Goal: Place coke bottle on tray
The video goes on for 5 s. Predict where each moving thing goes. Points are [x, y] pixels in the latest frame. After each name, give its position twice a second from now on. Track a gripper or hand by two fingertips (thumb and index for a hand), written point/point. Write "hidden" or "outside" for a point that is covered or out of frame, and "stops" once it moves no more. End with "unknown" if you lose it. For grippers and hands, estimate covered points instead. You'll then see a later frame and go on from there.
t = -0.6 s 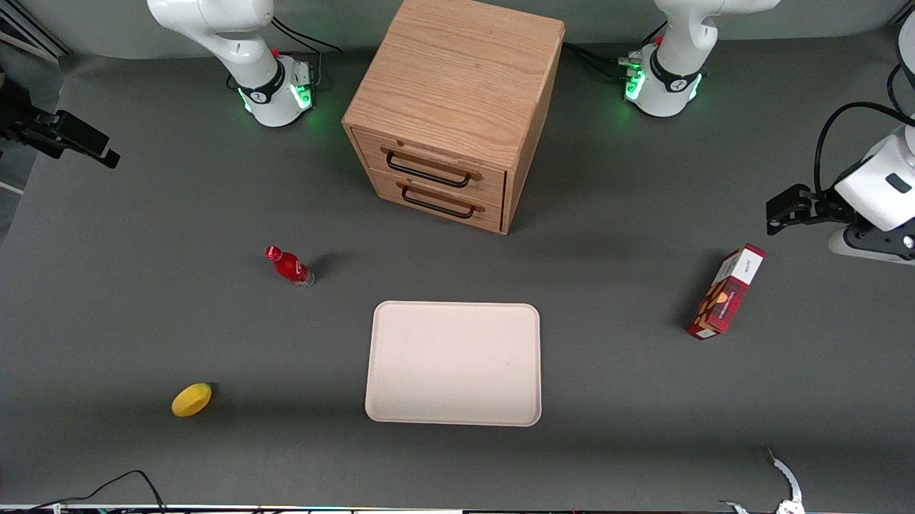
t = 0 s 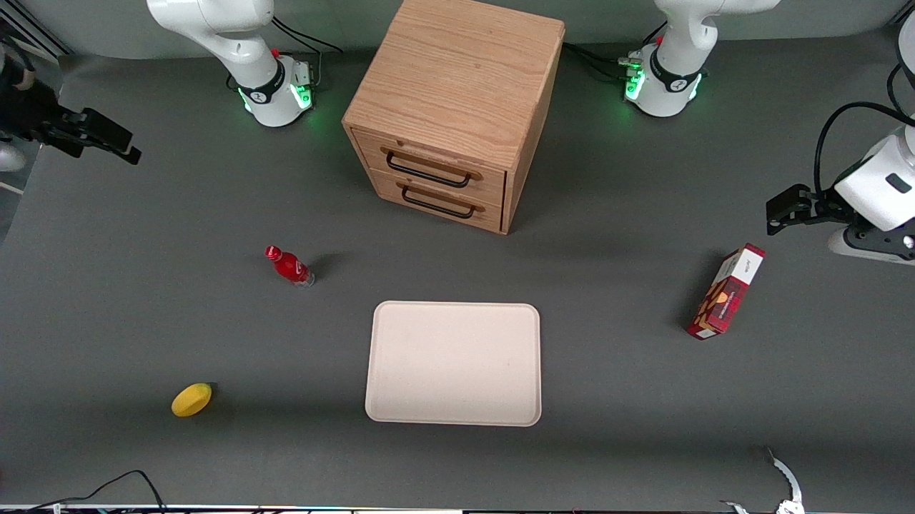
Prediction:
red coke bottle: [292, 267] [292, 267] [292, 267] [292, 267] [292, 268] [282, 266] [259, 259] [293, 293] [330, 331] [370, 372] [380, 378]
left gripper: [136, 163]/[140, 153] [194, 201]/[199, 189] [252, 239]/[258, 224] [290, 263]/[296, 247] [290, 262]/[294, 248] [272, 256]/[278, 242] [246, 248]/[251, 232] [274, 287]/[279, 272] [309, 329]/[315, 317] [359, 376]/[365, 364] [371, 381]/[379, 370]

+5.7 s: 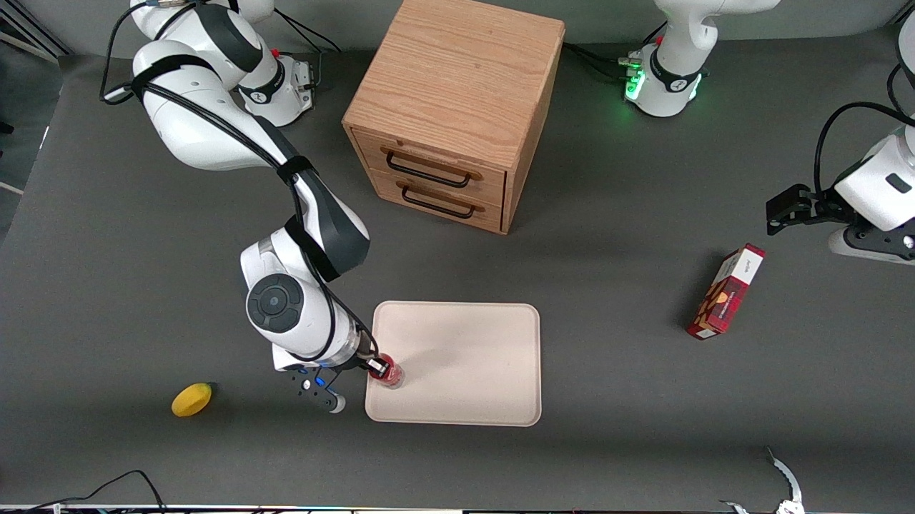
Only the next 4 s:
left gripper: [380, 376]/[387, 364] [377, 378]/[384, 366] [376, 379]/[383, 367] [382, 376]/[389, 364] [356, 351]/[365, 338] [305, 298]/[315, 281] [160, 153]/[166, 137] [139, 156]/[145, 144] [150, 153]/[154, 141]
human hand: outside outside outside outside outside outside [881, 388]/[829, 373] [791, 430]/[741, 405] outside

